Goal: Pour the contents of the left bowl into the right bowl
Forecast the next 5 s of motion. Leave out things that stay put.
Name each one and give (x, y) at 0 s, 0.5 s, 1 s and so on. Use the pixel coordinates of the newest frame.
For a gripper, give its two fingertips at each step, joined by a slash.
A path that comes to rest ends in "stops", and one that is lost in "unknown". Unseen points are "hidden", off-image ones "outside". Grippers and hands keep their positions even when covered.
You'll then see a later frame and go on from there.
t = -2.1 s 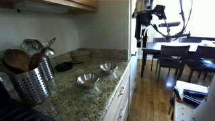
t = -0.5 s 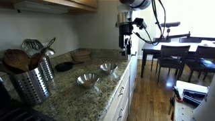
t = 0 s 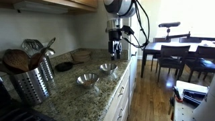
gripper: (118, 59)/(113, 60) (109, 63)/(104, 65) (103, 66)/(98, 69) (99, 69)/(93, 72) (98, 71)/(92, 74) (98, 74)/(92, 77) (98, 76)/(93, 78) (98, 77)/(94, 79) (98, 77)/(95, 79) (99, 76)/(95, 78) (100, 75)/(94, 77)

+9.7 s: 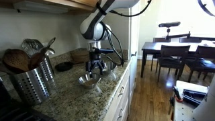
steel bowl: (90, 81) (90, 81) (91, 79) (92, 78) (93, 77) stops
small brown food pieces: (90, 82) (90, 82) (91, 81) (92, 80) (93, 79) (94, 78) stops
gripper: (102, 75)/(92, 77) (100, 78)/(95, 79) (98, 79)/(97, 79) (98, 77)/(97, 78) (100, 72)/(98, 73) (100, 68)/(99, 69) (102, 68)/(99, 69) (104, 68)/(97, 70) (104, 67)/(96, 70) (102, 68)/(94, 71) (102, 69)/(94, 72)

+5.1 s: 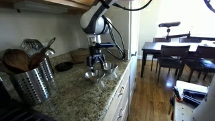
gripper: (102, 69)/(94, 72) (103, 70)/(95, 73) (104, 70)/(95, 74) (104, 70)/(95, 74) (105, 71)/(97, 74) (106, 71)/(97, 74) (106, 71)/(97, 74) (103, 72)/(96, 75) (102, 73)/(97, 75) (103, 72)/(94, 75) (102, 73)/(93, 76)

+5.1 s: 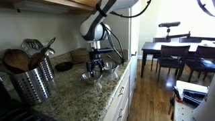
steel bowl: (92, 77) (91, 78) (90, 77) (91, 74) (94, 69) (99, 63) (106, 60) (111, 58) (114, 57) (117, 56) (117, 54)
small brown food pieces: (92, 79) (91, 79) (91, 79) (92, 76) (95, 71) (100, 65) (106, 62) (111, 60) (114, 60) (116, 58) (116, 57)
gripper: (102, 73)/(94, 76) (100, 75)/(96, 76) (97, 74)/(97, 74) (99, 72)/(98, 72) (101, 66)/(100, 66) (106, 60)/(105, 60) (113, 57)/(112, 57) (118, 54)/(117, 54) (122, 52)/(121, 53) (123, 51)/(122, 52) (123, 49)/(122, 49)

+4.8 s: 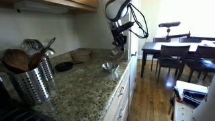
small brown food pieces: (117, 56) (116, 58) (115, 60) (115, 59) (114, 56) (114, 56) (114, 57) (113, 58) (113, 60) (112, 64) (111, 68)
gripper: (123, 49)/(122, 50) (121, 50)/(121, 51) (120, 54)/(120, 54) (120, 51)/(120, 52) (119, 47)/(118, 47) (119, 47)/(118, 47) (117, 47)/(117, 48) (117, 47)/(116, 47) (117, 46)/(116, 46) (116, 45)/(116, 46) (115, 45)/(115, 46)

